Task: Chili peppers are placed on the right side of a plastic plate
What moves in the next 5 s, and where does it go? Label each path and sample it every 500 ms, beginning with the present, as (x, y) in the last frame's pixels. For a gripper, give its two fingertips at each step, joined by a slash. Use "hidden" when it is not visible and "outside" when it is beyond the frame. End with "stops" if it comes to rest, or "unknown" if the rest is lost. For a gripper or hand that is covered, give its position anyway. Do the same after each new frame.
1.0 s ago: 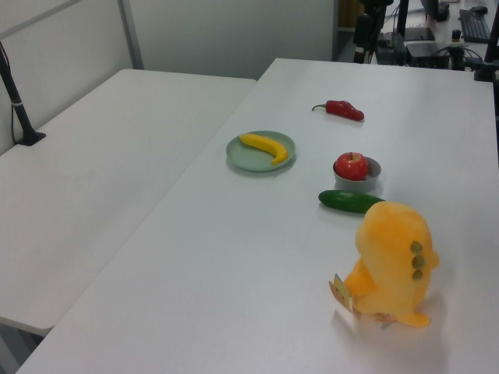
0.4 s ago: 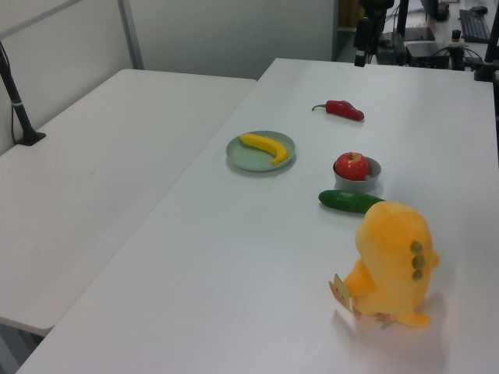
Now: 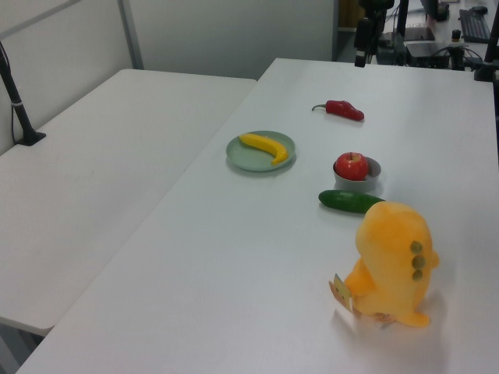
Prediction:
red chili pepper: (342, 110) (342, 110) (342, 110) (342, 110) (342, 110) (342, 110) (342, 110) (336, 100) (307, 105) (289, 114) (279, 121)
gripper: (370, 55)/(359, 66) (364, 57)/(354, 69) (353, 44)/(341, 55) (354, 58)/(339, 70) (361, 79)/(346, 91) (356, 96)/(340, 108) (351, 105)/(340, 113) (344, 101)/(338, 105) (313, 104)/(310, 110) (293, 113)/(291, 120) (284, 121)/(282, 128)

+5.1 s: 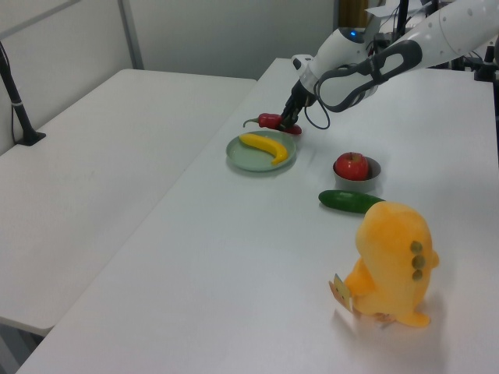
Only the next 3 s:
gripper: (282, 121)/(280, 128) (284, 111)/(280, 128) (290, 79)/(283, 97) (336, 54)/(324, 63) (385, 39)/(370, 44) (397, 41)/(382, 48) (379, 48)/(367, 61)

